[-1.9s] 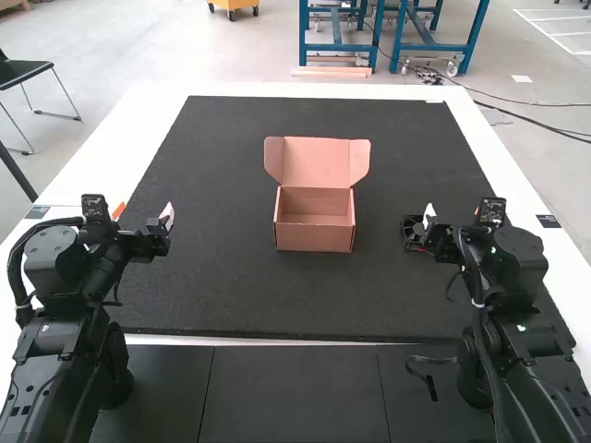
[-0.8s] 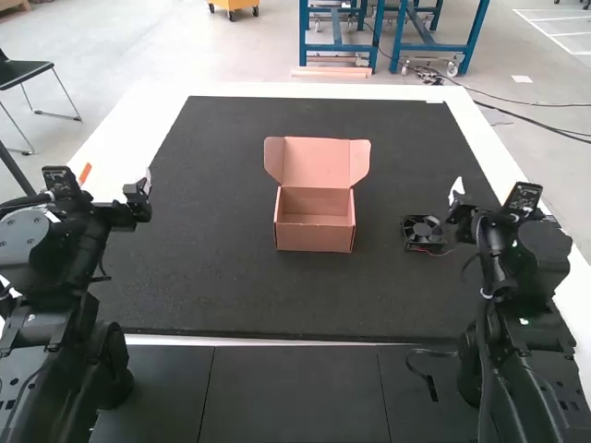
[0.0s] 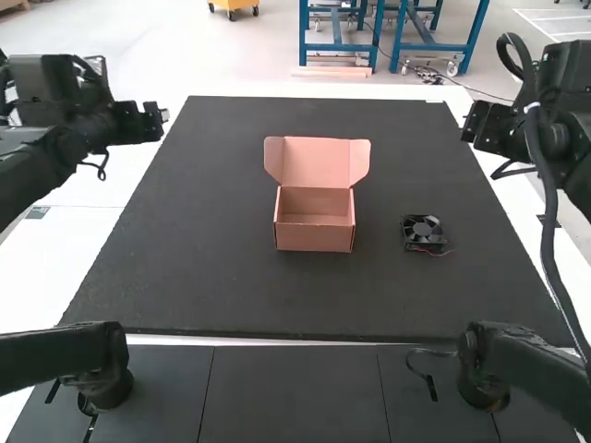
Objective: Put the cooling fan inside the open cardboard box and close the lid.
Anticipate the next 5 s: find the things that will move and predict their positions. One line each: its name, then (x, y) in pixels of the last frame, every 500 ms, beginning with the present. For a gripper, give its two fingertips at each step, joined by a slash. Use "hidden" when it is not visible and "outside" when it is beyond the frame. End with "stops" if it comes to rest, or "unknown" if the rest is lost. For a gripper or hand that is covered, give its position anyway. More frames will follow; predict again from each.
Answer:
robot's left gripper: (119, 118)/(163, 112) (211, 140)/(249, 150) (202, 136)/(242, 145) (214, 152)/(252, 164) (217, 159)/(255, 171) stops
robot's right gripper: (466, 128)/(516, 137) (452, 135)/(498, 143) (436, 166)/(477, 169) (428, 189)/(466, 192) (446, 205)/(484, 207) (445, 218)/(482, 217) (442, 226)/(479, 225) (441, 231)/(477, 230) (437, 233)/(470, 232) (437, 234)/(461, 235) (440, 235)/(440, 235)

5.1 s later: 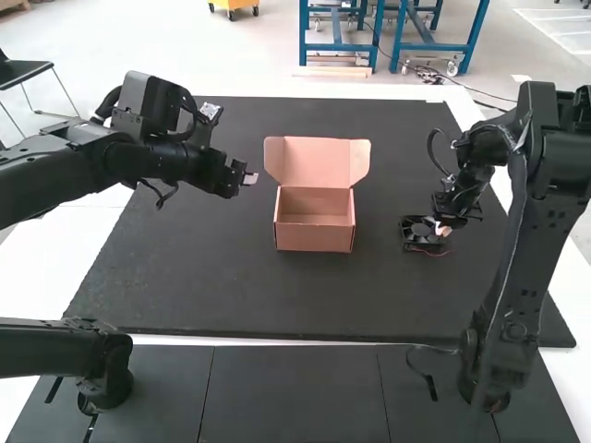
black cooling fan: (422, 233) (419, 221) (407, 218) (394, 214) (373, 212) (342, 219) (324, 233) (316, 226) (316, 199) stops
robot's left gripper: (215, 163)/(252, 176) (213, 168)/(250, 184) (204, 169)/(241, 186) (205, 170)/(241, 187) (204, 173)/(241, 190) (202, 172)/(239, 188) (199, 174)/(238, 189) (200, 178)/(237, 193) stops
robot's right gripper: (439, 235)/(439, 235) (437, 224)/(437, 224) (443, 192)/(443, 192) (433, 208)/(433, 208) (391, 220)/(391, 220) (367, 221)/(367, 221) (340, 240)/(340, 240) (337, 221)/(337, 221) (337, 199)/(337, 199) (341, 197)/(341, 197) (337, 196)/(337, 196)

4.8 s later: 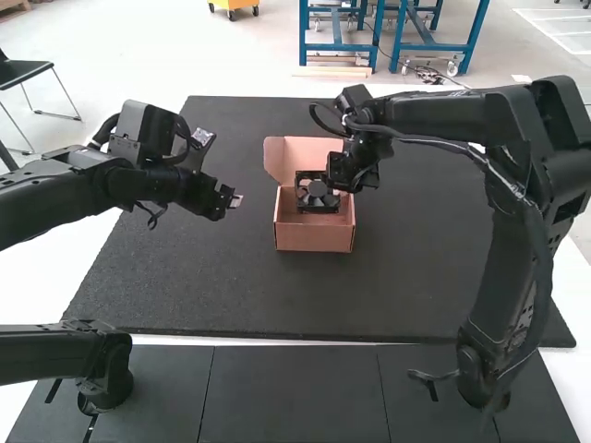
black cooling fan: (318, 192) (317, 200) (314, 208) (311, 214) (307, 221) stops
robot's left gripper: (199, 182)/(237, 199) (199, 180)/(237, 197) (199, 173)/(237, 189) (200, 169)/(238, 185) (195, 158)/(234, 169) (199, 145)/(238, 154) (206, 143)/(244, 152) (212, 142)/(249, 151) (217, 140)/(253, 148) stops
robot's right gripper: (337, 193)/(337, 193) (336, 202)/(336, 202) (334, 211)/(334, 211) (317, 205)/(337, 207) (314, 187)/(340, 186) (334, 160)/(362, 152) (373, 148)/(401, 142) (367, 154)/(394, 148) (363, 155)/(389, 150) (362, 158)/(381, 155) (360, 150)/(375, 148)

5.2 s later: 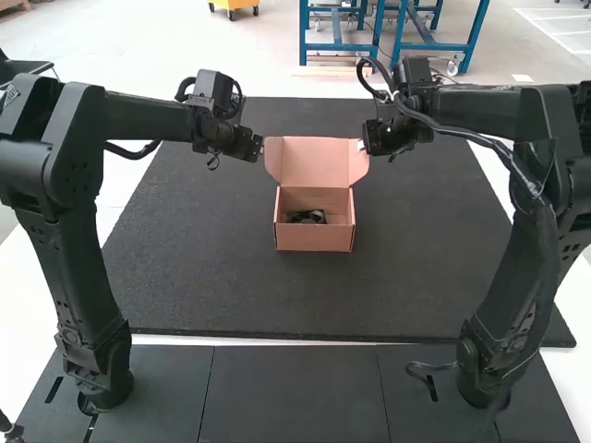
robot's left gripper: (221, 141)/(256, 149) (225, 138)/(260, 145) (228, 139)/(264, 147) (237, 137)/(273, 144) (235, 140)/(271, 147) (232, 133)/(269, 140) (234, 133)/(271, 139) (239, 138)/(275, 144) (238, 145)/(275, 151) (237, 151)/(273, 157) (240, 154)/(277, 160)
robot's right gripper: (361, 149)/(371, 147) (362, 149)/(367, 148) (363, 149)/(363, 149) (363, 151)/(363, 151) (364, 157)/(364, 157) (364, 159)/(364, 159) (364, 157)/(364, 157) (365, 167)/(365, 167) (356, 171)/(356, 171) (353, 177)/(353, 177) (352, 185)/(352, 185)

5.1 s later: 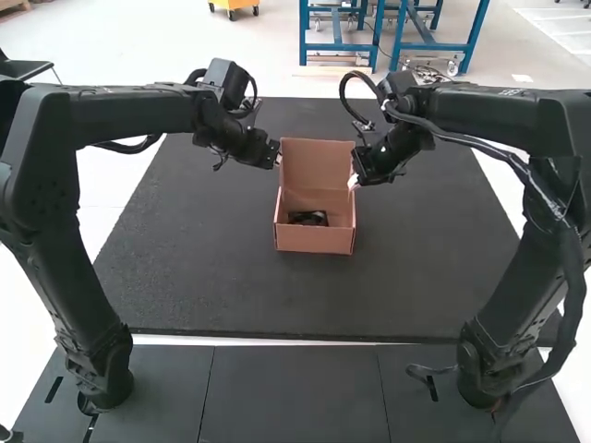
robot's left gripper: (240, 154)/(276, 161) (234, 154)/(272, 161) (225, 135)/(264, 140) (216, 154)/(254, 160) (239, 158)/(275, 167) (241, 159)/(277, 167) (237, 169)/(273, 178) (210, 171)/(247, 179) (215, 145)/(253, 153) (229, 128)/(267, 135) (248, 130)/(285, 139)
robot's right gripper: (352, 187)/(352, 187) (350, 198)/(350, 198) (351, 198)/(351, 198) (351, 198)/(351, 198) (351, 198)/(351, 198) (351, 198)/(351, 198) (354, 212)/(354, 212) (346, 213)/(364, 208) (348, 187)/(373, 181) (366, 171)/(393, 162) (382, 176)/(410, 163)

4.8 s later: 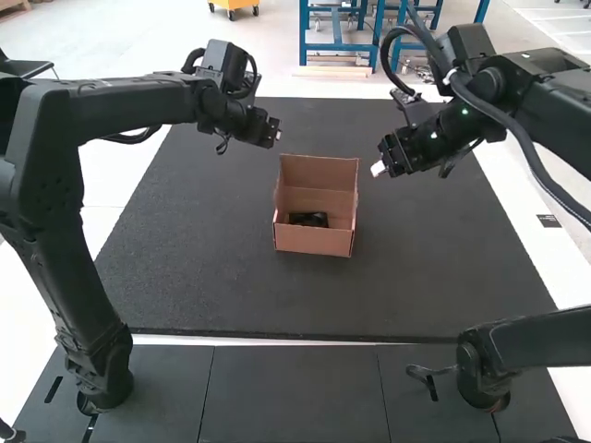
pink cardboard box: (316, 205) (316, 205) (315, 210) (315, 218) stops
robot's left gripper: (236, 128)/(274, 136) (249, 138)/(286, 148) (250, 150)/(286, 161) (248, 175)/(283, 186) (252, 196)/(285, 209) (254, 204)/(287, 217) (240, 175)/(276, 182) (215, 146)/(254, 150) (179, 153)/(221, 156) (154, 180)/(196, 182) (150, 181)/(192, 188)
robot's right gripper: (377, 173)/(405, 161) (383, 176)/(411, 164) (383, 176)/(411, 164) (383, 177)/(411, 164) (383, 185)/(411, 172) (383, 185)/(411, 172) (380, 177)/(409, 166) (370, 145)/(407, 135) (398, 156)/(439, 149) (421, 181)/(466, 176) (430, 177)/(476, 173)

